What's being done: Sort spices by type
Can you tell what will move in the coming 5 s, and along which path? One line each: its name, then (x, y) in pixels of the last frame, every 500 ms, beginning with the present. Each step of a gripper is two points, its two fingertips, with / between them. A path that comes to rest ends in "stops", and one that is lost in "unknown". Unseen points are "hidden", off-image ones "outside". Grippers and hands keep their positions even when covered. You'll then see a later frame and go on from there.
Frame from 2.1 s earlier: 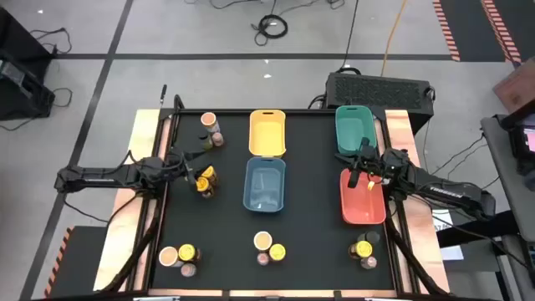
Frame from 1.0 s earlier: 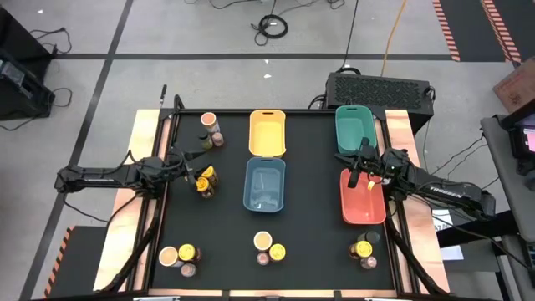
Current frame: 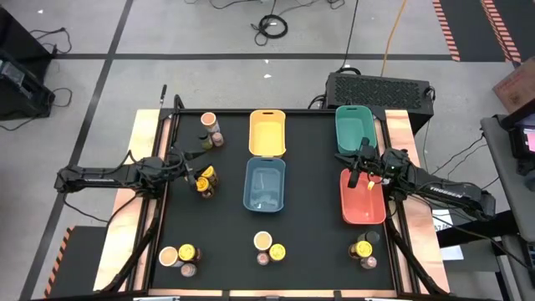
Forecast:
left gripper: (206, 152)/(209, 166) (206, 153)/(210, 166) (207, 153)/(210, 166) (209, 157)/(211, 168) (211, 160)/(212, 172) (209, 157)/(211, 172) (202, 151)/(206, 166) (189, 144)/(196, 157) (177, 136)/(186, 148) (170, 132)/(180, 143) (170, 132)/(180, 143)
right gripper: (334, 155)/(341, 166) (335, 154)/(341, 165) (335, 154)/(341, 165) (337, 153)/(342, 164) (337, 150)/(342, 161) (314, 152)/(318, 162) (274, 158)/(279, 169) (248, 159)/(255, 172) (221, 159)/(231, 175) (206, 160)/(217, 178) (206, 163)/(216, 179)

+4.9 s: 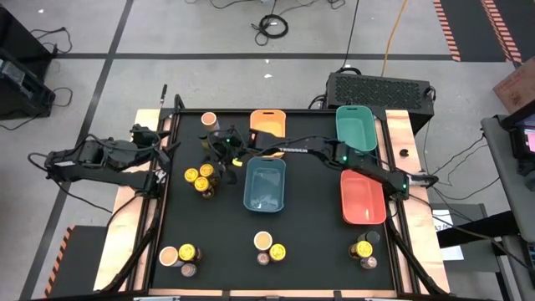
yellow-lidded spice jar: (209, 175) (209, 175) (209, 174) (221, 159) (261, 167) (267, 185) (261, 191) (255, 196) stops
left gripper: (170, 132)/(180, 143) (170, 132)/(180, 143) (170, 132)/(180, 143) (170, 132)/(180, 143) (182, 135)/(191, 147) (196, 138)/(202, 151) (199, 139)/(205, 152) stops
right gripper: (206, 162)/(217, 179) (207, 166)/(215, 181) (209, 167)/(214, 180) (220, 152)/(227, 164) (257, 161)/(267, 170) (261, 177)/(272, 188) (256, 184)/(267, 195) (252, 188)/(262, 198) (248, 190)/(258, 201) (249, 189)/(263, 200) (243, 186)/(266, 199)

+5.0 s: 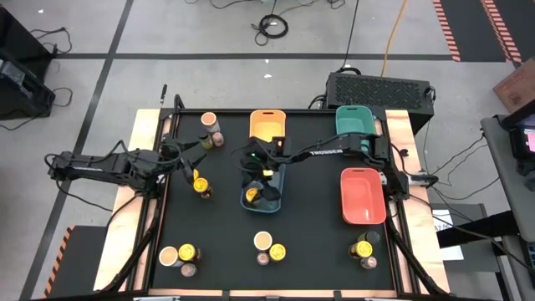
left gripper: (200, 141)/(206, 154) (200, 142)/(207, 154) (202, 143)/(207, 156) (204, 141)/(208, 157) (207, 139)/(209, 158) (215, 153)/(210, 177) (218, 161)/(207, 185) (226, 154)/(209, 184) stops
right gripper: (243, 186)/(266, 199) (233, 179)/(253, 192) (234, 179)/(245, 196) (249, 206)/(259, 225) (264, 233)/(272, 255) (269, 243)/(279, 263) (270, 245)/(280, 263) (271, 247)/(280, 261) (272, 247)/(280, 260) (272, 247)/(280, 259) (275, 230)/(280, 242)

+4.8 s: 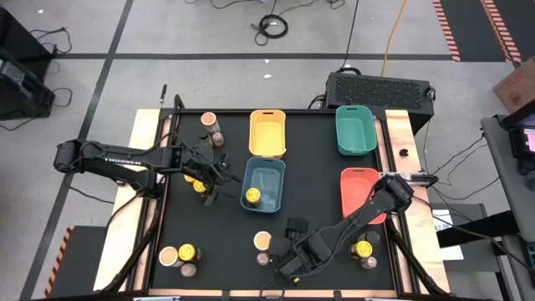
yellow-lidded spice jar: hidden hidden hidden (260, 172) (258, 177) (257, 181) stops
left gripper: (226, 154)/(209, 184) (225, 157)/(207, 185) (223, 162)/(206, 187) (220, 170)/(203, 191) (220, 169)/(203, 190) (219, 169)/(203, 190) (219, 168)/(202, 190) (219, 168)/(202, 190) (219, 168)/(202, 190) (219, 167)/(202, 189) (212, 158)/(202, 185)
right gripper: (276, 246)/(283, 258) (273, 206)/(277, 218) (267, 177)/(272, 190) (258, 166)/(265, 178) (256, 171)/(263, 183) (254, 175)/(262, 187) (252, 180)/(260, 191) (251, 178)/(261, 192) (251, 176)/(263, 193) (264, 182)/(272, 201) (300, 217)/(313, 236)

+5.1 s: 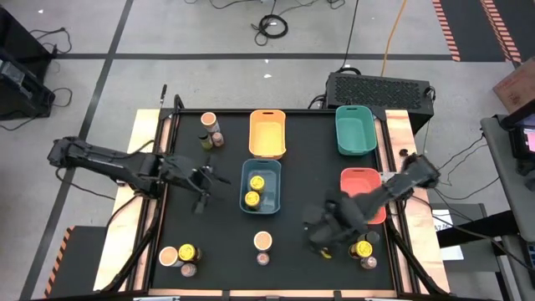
yellow-lidded spice jar: (360, 250) hidden hidden hidden hidden hidden hidden hidden (292, 184) (263, 161) (260, 165)
right gripper: (308, 225)/(323, 244) (345, 243)/(364, 255) (351, 245)/(368, 256) (353, 246)/(370, 256) (353, 245)/(368, 256) (354, 245)/(367, 255) (338, 240)/(351, 250) (317, 225)/(328, 236) (289, 178)/(295, 190) (260, 155)/(267, 168) (257, 159)/(264, 171)

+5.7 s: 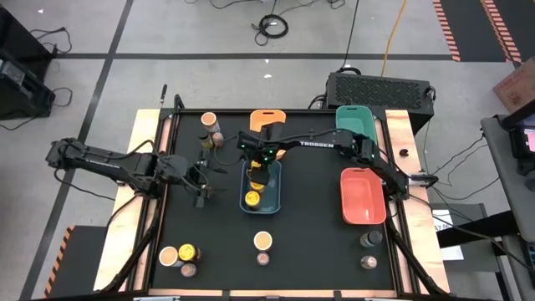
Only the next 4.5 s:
yellow-lidded spice jar: (204, 187) (204, 187) (204, 187) (204, 187) (204, 187) (204, 187) (204, 187) hidden hidden (250, 185)
left gripper: (203, 150)/(201, 181) (202, 151)/(201, 182) (203, 155)/(200, 184) (209, 169)/(200, 191) (210, 177)/(199, 194) (212, 183)/(198, 195) (211, 184)/(199, 195) (209, 183)/(201, 194) (218, 182)/(209, 194) (249, 179)/(241, 192)
right gripper: (252, 165)/(260, 176) (251, 164)/(263, 177) (251, 163)/(267, 178) (257, 167)/(270, 184) (265, 186)/(273, 207) (280, 189)/(286, 210) (277, 191)/(285, 212) (276, 194)/(283, 214) (280, 191)/(286, 211) (298, 176)/(301, 197)

